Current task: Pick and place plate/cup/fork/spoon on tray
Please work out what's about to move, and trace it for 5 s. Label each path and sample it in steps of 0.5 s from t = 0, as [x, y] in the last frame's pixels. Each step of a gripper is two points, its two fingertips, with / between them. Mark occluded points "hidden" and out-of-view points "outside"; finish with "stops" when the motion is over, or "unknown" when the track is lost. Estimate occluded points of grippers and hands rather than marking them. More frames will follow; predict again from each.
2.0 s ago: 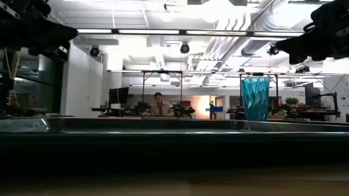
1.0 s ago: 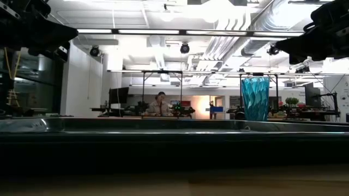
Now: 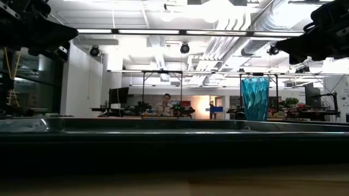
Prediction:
robot's right gripper: [275, 46]/[275, 46] [275, 46]/[275, 46] [275, 46]/[275, 46] [275, 46]/[275, 46] [275, 46]/[275, 46] [275, 46]/[275, 46] [275, 46]/[275, 46] [275, 46]/[275, 46] [275, 45]/[275, 45] outside [282, 10]/[282, 10]

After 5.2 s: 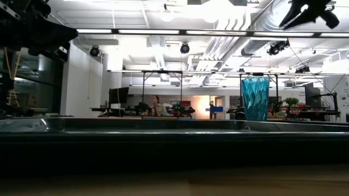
blue translucent cup: [255, 100] [255, 100] [255, 100] [251, 90] [243, 77] [239, 82] [234, 87] [232, 89] stops
robot's left gripper: [76, 34]/[76, 34] [76, 34]/[76, 34] [76, 34]/[76, 34] [76, 33]/[76, 33] [76, 34]/[76, 34] [76, 34]/[76, 34] [76, 34]/[76, 34] [76, 34]/[76, 34] [76, 34]/[76, 34] [78, 10]/[78, 10] [96, 30]/[96, 26]
robot's right gripper: [279, 29]/[282, 32] [263, 61]/[279, 65] [257, 84]/[272, 86] [264, 93]/[268, 93] [242, 39]/[243, 39] [236, 53]/[236, 53] [230, 76]/[230, 76] [227, 67]/[230, 70] [217, 13]/[222, 25] [234, 5]/[243, 13] [255, 41]/[266, 46]

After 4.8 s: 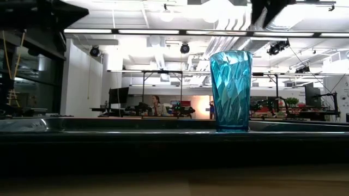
pink plate: [105, 119] [105, 119] [105, 119] [105, 119] [105, 117] [111, 96] [127, 52] [127, 52] [124, 91] [115, 111] [114, 125]
robot's left gripper: [89, 12]/[89, 12] [92, 58]/[96, 52] [101, 103]/[103, 104] [104, 116]/[105, 123] [102, 119]/[102, 124] [116, 82]/[116, 82] [112, 6]/[112, 6] [81, 9]/[81, 9] [62, 78]/[58, 79] [80, 76]/[55, 79] [48, 21]/[15, 1]
robot's right gripper: [254, 27]/[264, 30] [247, 48]/[258, 56] [246, 53]/[256, 59] [246, 53]/[257, 59] [245, 53]/[255, 59] [241, 50]/[251, 57] [240, 49]/[250, 56] [238, 48]/[248, 55] stops

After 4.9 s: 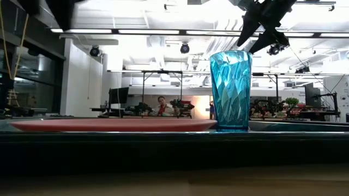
pink plate: [114, 125] [114, 125] [114, 125] [119, 125] [128, 125] [132, 125] [136, 125] stops
robot's left gripper: [66, 32]/[36, 18] [19, 82]/[17, 82] [41, 104]/[41, 104] [30, 133]/[30, 133] [50, 123]/[50, 123] [89, 46]/[89, 46] outside outside outside outside outside
robot's right gripper: [238, 47]/[248, 55] [238, 47]/[247, 55] [237, 47]/[247, 54] [235, 45]/[245, 53] [233, 43]/[243, 52] [280, 37]/[293, 48] outside outside outside outside outside

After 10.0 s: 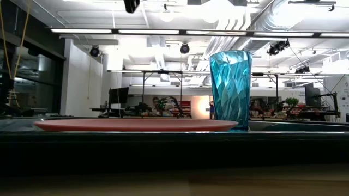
pink plate: [136, 125] [136, 125] [136, 125] [136, 125] [136, 125] [136, 125] [144, 125] [156, 125] stops
metal fork with orange handle: hidden hidden hidden [104, 26] [76, 62] [47, 98] [41, 117] [45, 123] [36, 121] [40, 124] [38, 128]
robot's left gripper: outside outside outside [124, 3]/[124, 3] [83, 48]/[83, 48] [59, 111]/[59, 111] [69, 121]/[69, 121] [85, 122]/[85, 122] [72, 121]/[72, 121] [71, 124]/[75, 121] [58, 130]/[72, 123]
robot's right gripper: outside outside outside outside [211, 5]/[218, 19] [209, 5]/[216, 19] [207, 4]/[214, 18] [207, 4]/[213, 18] stops

